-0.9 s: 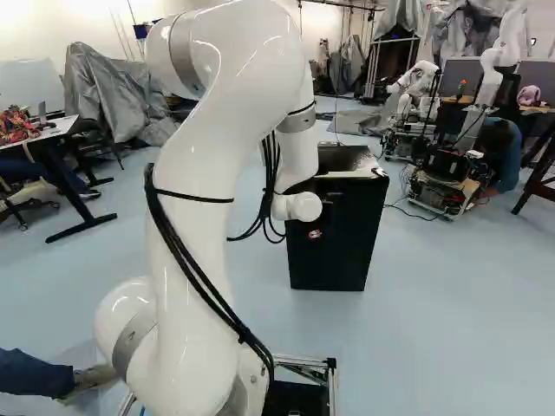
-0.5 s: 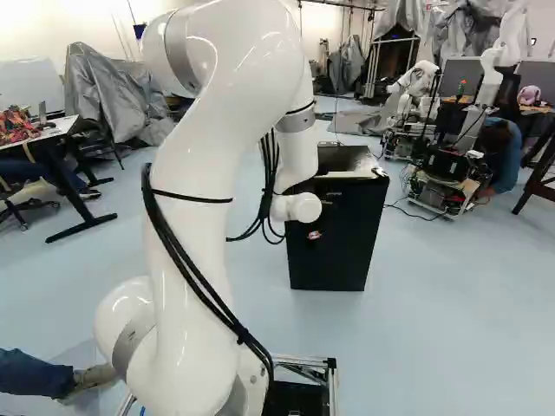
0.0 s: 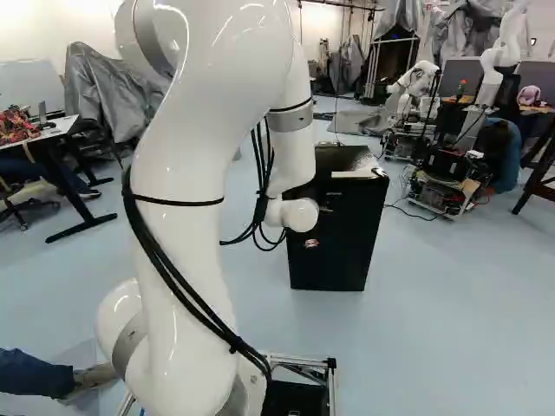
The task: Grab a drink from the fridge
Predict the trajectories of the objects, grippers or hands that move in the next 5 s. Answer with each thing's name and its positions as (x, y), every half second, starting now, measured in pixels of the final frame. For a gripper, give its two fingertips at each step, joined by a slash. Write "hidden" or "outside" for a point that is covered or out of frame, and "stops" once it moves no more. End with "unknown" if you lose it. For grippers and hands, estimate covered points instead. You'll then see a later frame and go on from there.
robot gripper: (305, 186)/(340, 193) (307, 185)/(340, 194) (300, 176)/(332, 183) (296, 170)/(328, 174) (294, 167)/(326, 171) (296, 165)/(327, 168) (300, 165)/(322, 167) (304, 165)/(318, 167) (304, 159)/(318, 162) (303, 155)/(317, 158) (300, 154)/(314, 156)

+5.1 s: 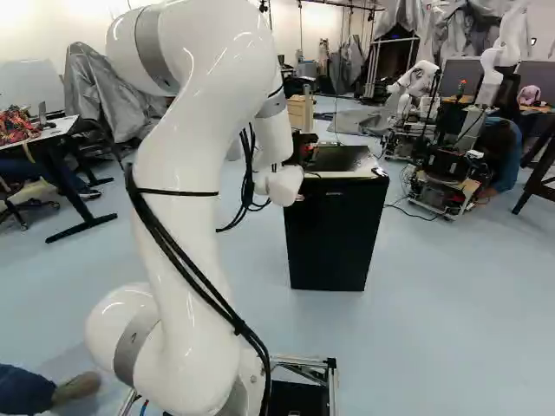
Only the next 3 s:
red soda can: (306, 151) (297, 151) (284, 155) (271, 166) (261, 179) (257, 185) (255, 190)
robot gripper: (299, 153)/(314, 156) (290, 153)/(306, 156) (277, 159)/(293, 161) (264, 169)/(280, 173) (253, 183)/(271, 187) (250, 190)/(268, 194) (247, 194)/(265, 198)

